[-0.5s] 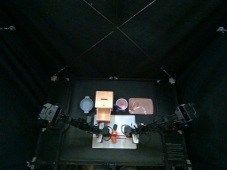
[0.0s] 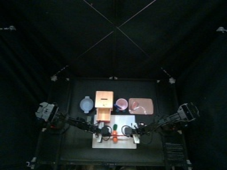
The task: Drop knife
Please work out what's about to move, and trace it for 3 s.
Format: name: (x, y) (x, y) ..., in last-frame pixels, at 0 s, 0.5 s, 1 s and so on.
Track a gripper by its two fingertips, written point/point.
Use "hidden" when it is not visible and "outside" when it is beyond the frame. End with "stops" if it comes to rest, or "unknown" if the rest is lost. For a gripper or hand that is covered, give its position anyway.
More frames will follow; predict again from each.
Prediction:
red toy knife: (122, 136) (125, 135) (129, 135) (135, 129) (135, 127) (133, 128) (131, 128)
left gripper: (115, 131)/(114, 134) (118, 129)/(117, 133) (120, 122)/(118, 130) (117, 121)/(115, 129) (115, 121)/(113, 129) stops
right gripper: (128, 135)/(128, 137) (134, 134)/(134, 136) (139, 135)/(139, 137) (142, 132)/(141, 134) (140, 132)/(139, 134) (136, 133)/(135, 135) (134, 134)/(132, 136)

